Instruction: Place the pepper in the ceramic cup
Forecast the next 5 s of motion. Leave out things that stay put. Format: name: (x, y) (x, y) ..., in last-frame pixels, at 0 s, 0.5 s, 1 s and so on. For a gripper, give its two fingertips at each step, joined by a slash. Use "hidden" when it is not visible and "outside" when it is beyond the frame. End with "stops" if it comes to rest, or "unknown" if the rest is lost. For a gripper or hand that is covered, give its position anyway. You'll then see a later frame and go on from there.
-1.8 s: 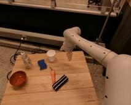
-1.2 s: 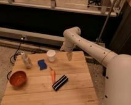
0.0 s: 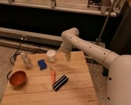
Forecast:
orange pepper: (53, 76) (53, 76) (53, 76) (53, 76) (53, 76) (54, 76) (56, 72) (61, 60) (61, 50) (57, 45) (55, 46)
robot's right gripper: (66, 61)/(57, 52) (62, 67)/(50, 61) (61, 70)/(47, 67) (59, 72)/(45, 71) (58, 73)/(46, 72) (55, 73)/(50, 73) (54, 70)/(54, 69) (60, 56)/(60, 55) (61, 47)/(61, 46) (58, 41)/(57, 41) (55, 42)/(54, 42)

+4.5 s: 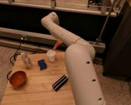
orange pepper: (57, 45) (55, 46) (54, 47) hidden hidden hidden hidden hidden hidden hidden hidden
robot's right gripper: (58, 41)/(57, 41) (55, 42)/(54, 42) (56, 45)/(51, 42) (57, 50)/(46, 45) (55, 54)/(44, 50) (55, 55)/(43, 51) stops

